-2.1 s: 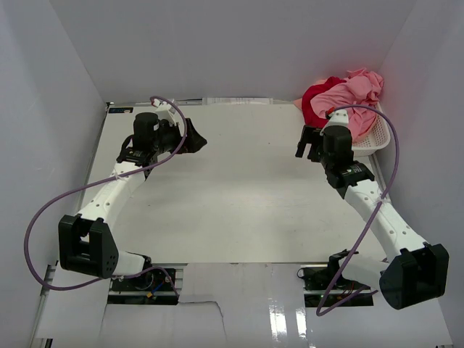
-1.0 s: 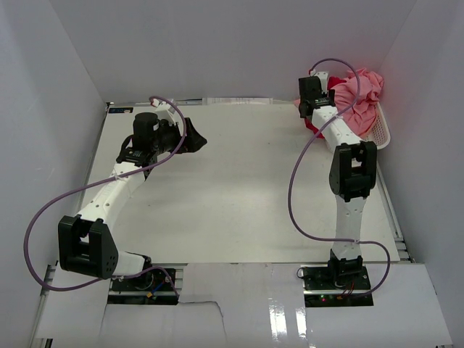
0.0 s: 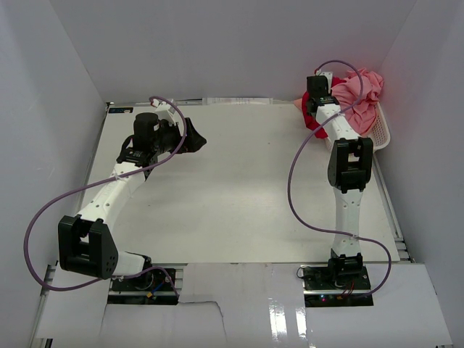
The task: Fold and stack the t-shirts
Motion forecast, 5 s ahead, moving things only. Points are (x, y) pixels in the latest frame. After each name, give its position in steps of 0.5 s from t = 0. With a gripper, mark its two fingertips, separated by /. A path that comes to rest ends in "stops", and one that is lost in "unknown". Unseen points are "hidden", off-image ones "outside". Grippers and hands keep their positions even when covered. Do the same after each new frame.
pink t-shirt: (355, 103) (338, 99) (320, 96) (250, 147) (207, 201) stops
robot's left gripper: (187, 141)/(205, 140) (187, 141)/(205, 140) (187, 141)/(205, 140) (174, 140)/(195, 137) (154, 147)/(176, 139) (128, 159)/(144, 144) (125, 166)/(137, 147) stops
robot's right gripper: (317, 112)/(323, 113) (318, 111)/(318, 111) (284, 52)/(284, 52) (234, 141)/(239, 138) (236, 172)/(250, 163) (202, 183)/(212, 171) (178, 170)/(188, 158) (171, 170)/(181, 159) (169, 165)/(179, 156) (172, 162)/(181, 155) (177, 167)/(185, 162)

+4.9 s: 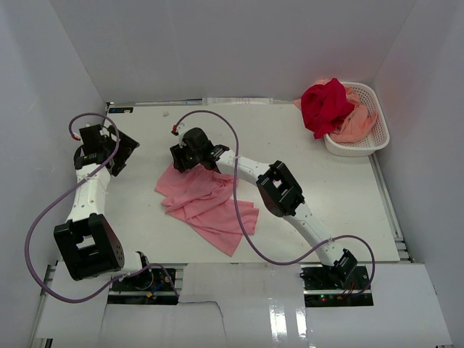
pink t-shirt: (207, 201) (207, 201) (210, 200) (222, 187) (237, 172) (249, 159) (249, 159) (246, 150) (240, 128) (229, 147) (214, 167)
robot's left gripper: (125, 163)/(137, 144) (125, 161)/(138, 143) (127, 162)/(139, 144) (148, 162)/(163, 148) (186, 166)/(202, 160) (185, 180)/(200, 173) (196, 185)/(200, 184) (195, 178)/(195, 178) (144, 113)/(144, 113) (131, 120)/(131, 120) (100, 128)/(100, 128)
robot's right gripper: (175, 166)/(184, 160) (180, 167)/(183, 165) (193, 164)/(193, 164) (267, 95)/(267, 95) (278, 97)/(278, 97) (274, 101)/(274, 101) (274, 103)/(274, 103) (272, 100)/(272, 100) (298, 68)/(298, 68) (301, 105)/(301, 105) (325, 136)/(325, 136)

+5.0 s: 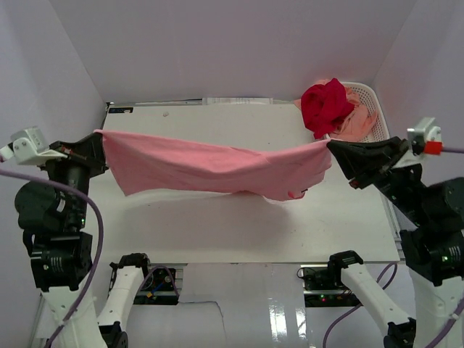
pink t-shirt: (214, 167) (239, 208) (238, 227) (226, 220) (214, 213) (203, 205) stops
robot's left gripper: (98, 130)/(98, 130) (86, 141)/(86, 141) (78, 153)/(78, 153) (120, 158)/(120, 158) (138, 153)/(138, 153) (121, 137)/(121, 137) (124, 140)/(124, 140) (125, 141)/(125, 141) (125, 141)/(125, 141) (126, 141)/(126, 141) (128, 142)/(128, 142)
robot's right gripper: (328, 138)/(328, 138) (376, 164)/(376, 164) (373, 164)/(373, 164) (287, 133)/(287, 133) (253, 136)/(253, 136) (232, 137)/(232, 137) (241, 143)/(251, 140) (244, 145)/(253, 140) (243, 144)/(252, 140) (252, 145)/(252, 145) (233, 163)/(234, 163)

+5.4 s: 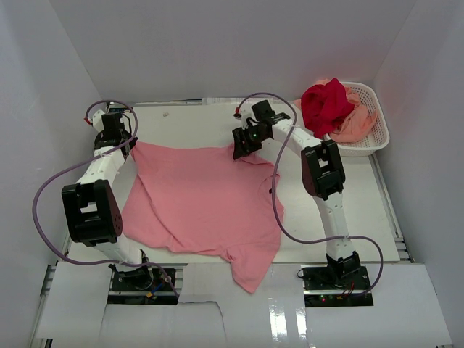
pink t-shirt: (205, 204) (206, 203) (206, 202) (206, 202) (206, 202) (206, 202) (208, 198) (216, 184) (218, 180) stops
robot's left gripper: (129, 143)/(129, 143) (129, 143)/(129, 143) (129, 143)/(129, 143) (130, 142)/(130, 142) (130, 142)/(130, 142) (130, 142)/(130, 142) (131, 142)/(131, 142) (144, 134)/(144, 134) (150, 131)/(150, 131) (150, 113)/(150, 113) (154, 121)/(154, 121)
robot's right gripper: (234, 158)/(242, 155) (245, 151)/(253, 151) (246, 138)/(254, 140) (248, 128)/(253, 131) (246, 125)/(250, 127) (246, 128)/(250, 129) (249, 130)/(249, 130) (277, 108)/(277, 108) (272, 112)/(272, 112) (273, 112)/(273, 112) (271, 116)/(271, 116)

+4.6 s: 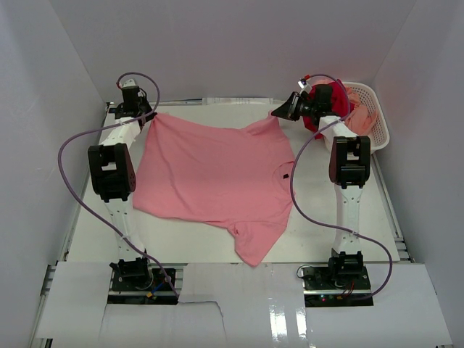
pink t-shirt: (218, 178) (218, 178) (218, 178) (218, 179) (218, 179) (217, 180) (217, 182) (216, 185) (216, 188) (216, 190) (215, 193)
robot's left gripper: (151, 113)/(151, 113) (155, 123)/(155, 123) (156, 126)/(156, 126) (152, 125)/(152, 125) (150, 123)/(150, 123) (147, 122)/(147, 122) (147, 128)/(147, 128) (144, 129)/(144, 129) (143, 139)/(143, 139) (143, 143)/(143, 143) (140, 155)/(140, 155)
robot's right gripper: (272, 113)/(272, 113) (271, 115)/(271, 115) (272, 119)/(272, 119) (279, 117)/(279, 117) (280, 122)/(280, 122) (281, 125)/(281, 125) (283, 133)/(283, 133) (282, 142)/(282, 142) (278, 153)/(278, 153) (271, 174)/(271, 174) (274, 193)/(274, 193)

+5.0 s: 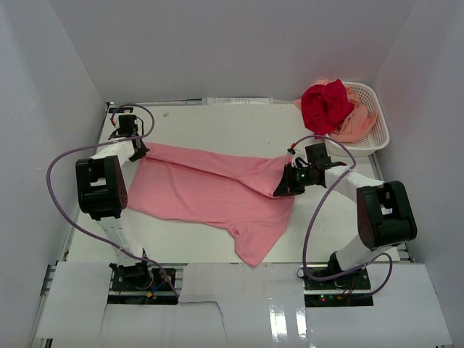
pink t-shirt: (215, 193) (215, 193) (215, 194) (215, 194) (215, 194) (214, 191) (218, 182) stops
robot's left gripper: (140, 156)/(140, 156) (130, 163)/(141, 156) (125, 139)/(133, 133) (163, 138)/(163, 138) (167, 147)/(167, 147) (164, 151)/(164, 151) (162, 149)/(162, 149) (160, 153)/(160, 153) (188, 128)/(188, 128) (216, 145)/(216, 145) (222, 148)/(222, 148)
robot's right gripper: (274, 194)/(274, 194) (271, 191)/(286, 193) (268, 170)/(282, 172) (273, 167)/(274, 167) (273, 168)/(273, 168) (271, 162)/(272, 163) (274, 149)/(274, 149) (273, 143)/(278, 144) (266, 143)/(273, 144) (250, 143)/(258, 144) (249, 149)/(255, 150)

